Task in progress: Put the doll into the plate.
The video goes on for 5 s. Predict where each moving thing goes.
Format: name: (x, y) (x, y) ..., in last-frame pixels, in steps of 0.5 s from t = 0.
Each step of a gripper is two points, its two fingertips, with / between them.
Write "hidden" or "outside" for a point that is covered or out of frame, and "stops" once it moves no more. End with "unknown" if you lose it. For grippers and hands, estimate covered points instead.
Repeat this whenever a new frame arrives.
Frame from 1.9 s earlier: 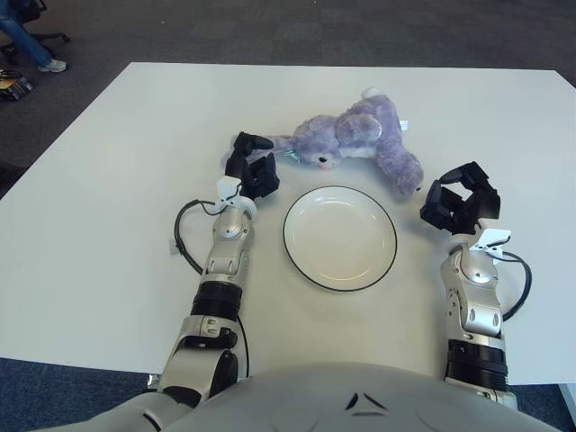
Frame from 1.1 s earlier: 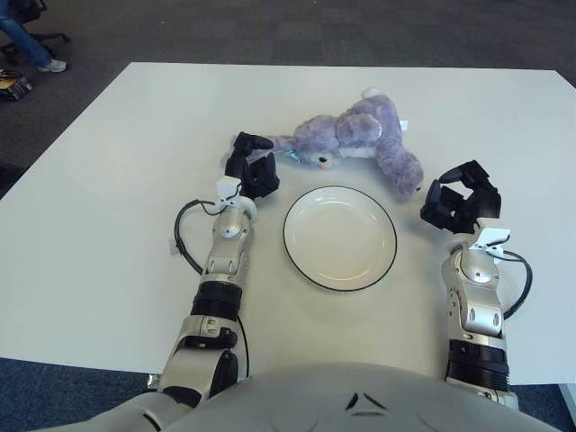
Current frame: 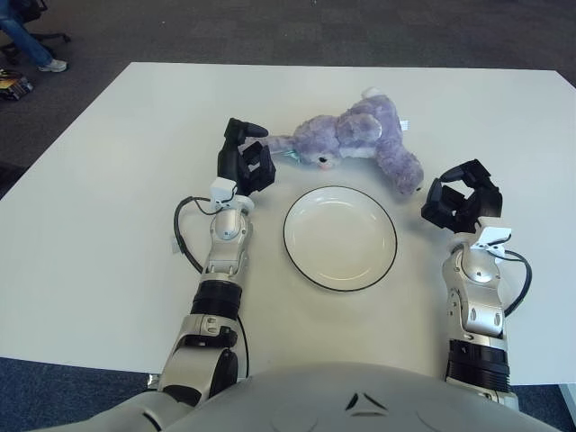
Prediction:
left gripper: (265, 147)/(267, 133) (263, 148)/(265, 131) (265, 150)/(265, 127) (272, 151)/(269, 107) (279, 151)/(273, 87) (288, 151)/(280, 67) (300, 154)/(294, 59) (312, 157)/(314, 57) (322, 162)/(335, 66) (328, 167)/(347, 78) (333, 169)/(351, 86)

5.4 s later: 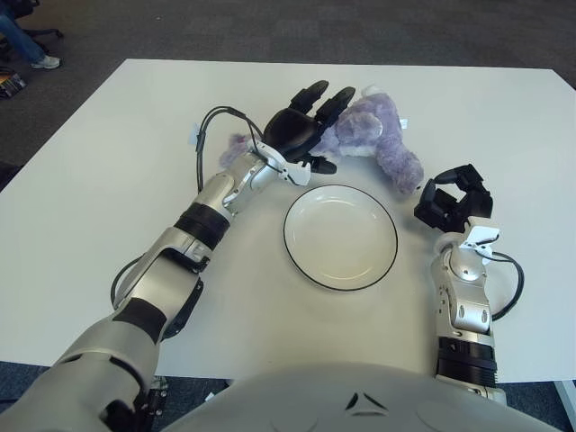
left gripper: (336, 169)/(354, 89) (338, 167)/(355, 91) (345, 164)/(360, 91) (345, 162)/(361, 92) (342, 160)/(360, 94) (339, 158)/(357, 100) (335, 156)/(353, 104) (333, 155)/(349, 109) stops

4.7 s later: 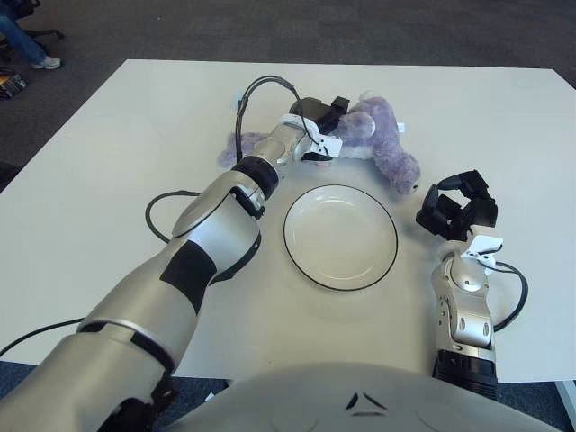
purple plush bunny: (343, 140) (343, 140) (342, 142) (341, 141) (339, 139) (344, 127) (346, 115) (345, 108) (344, 112) (337, 127) (331, 142)
left gripper: (331, 158)/(346, 111) (331, 158)/(346, 112) (330, 157)/(344, 113) (331, 154)/(341, 112) (329, 149)/(337, 110) (330, 137)/(338, 98) (331, 126)/(339, 86) (328, 119)/(337, 76) (321, 122)/(334, 74) (306, 136)/(324, 84) (292, 148)/(315, 95)

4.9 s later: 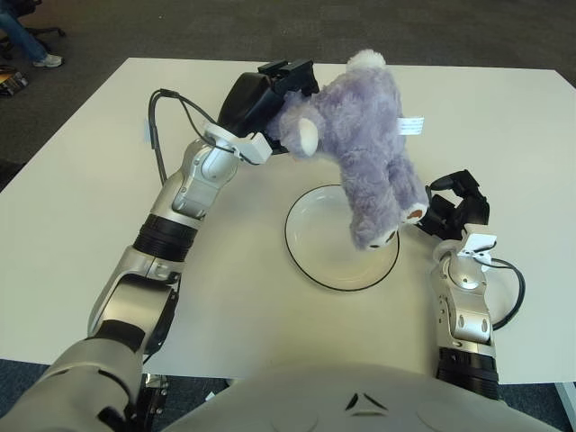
purple plush bunny: (332, 139) (325, 150) (318, 161) (315, 166) (316, 169) (316, 175) (313, 173) (311, 171) (309, 171) (308, 172) (321, 183)
left gripper: (294, 147)/(316, 93) (284, 154)/(312, 102) (273, 162)/(308, 111) (268, 166)/(306, 115) (270, 166)/(309, 116) (273, 170)/(312, 121) (285, 169)/(314, 115) (297, 167)/(316, 109) (299, 166)/(317, 104) (295, 165)/(317, 100) (292, 161)/(321, 99)

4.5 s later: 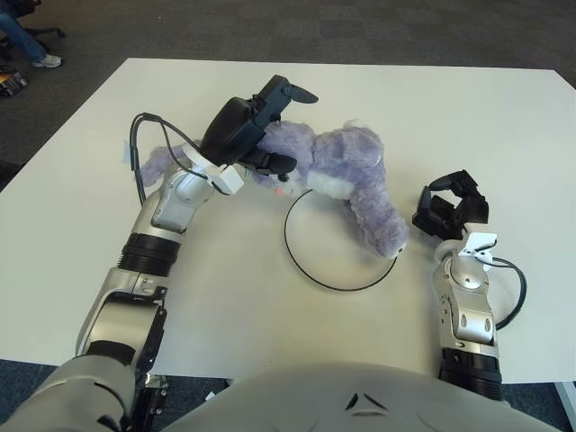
purple plush bunny: (308, 172) (321, 183) (333, 194) (329, 198) (331, 192) (331, 191) (329, 187) stops
left gripper: (295, 165)/(317, 100) (292, 161)/(321, 99) (288, 156)/(325, 98) (287, 159)/(336, 105) (282, 166)/(347, 122) (284, 169)/(349, 128) (275, 140)/(322, 87) (266, 116)/(295, 56) (255, 101)/(269, 40) (247, 90)/(254, 35) (244, 86)/(248, 40)

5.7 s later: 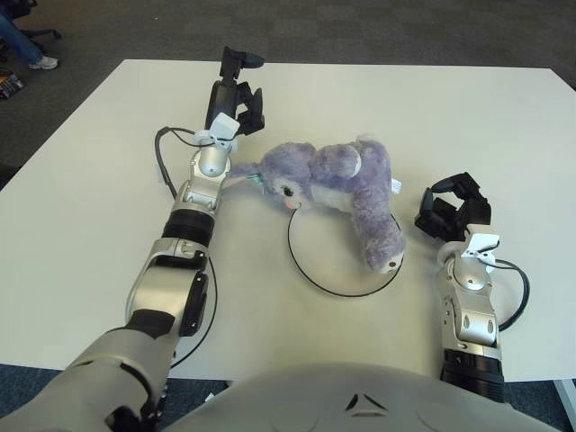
left gripper: (260, 89)/(263, 62) (256, 116)/(272, 77) (251, 144)/(282, 93) (249, 147)/(283, 99) (249, 135)/(280, 98) (249, 132)/(284, 99) (248, 132)/(274, 93) (255, 144)/(261, 78) (260, 159)/(271, 87) (262, 171)/(283, 101) (264, 179)/(290, 109)

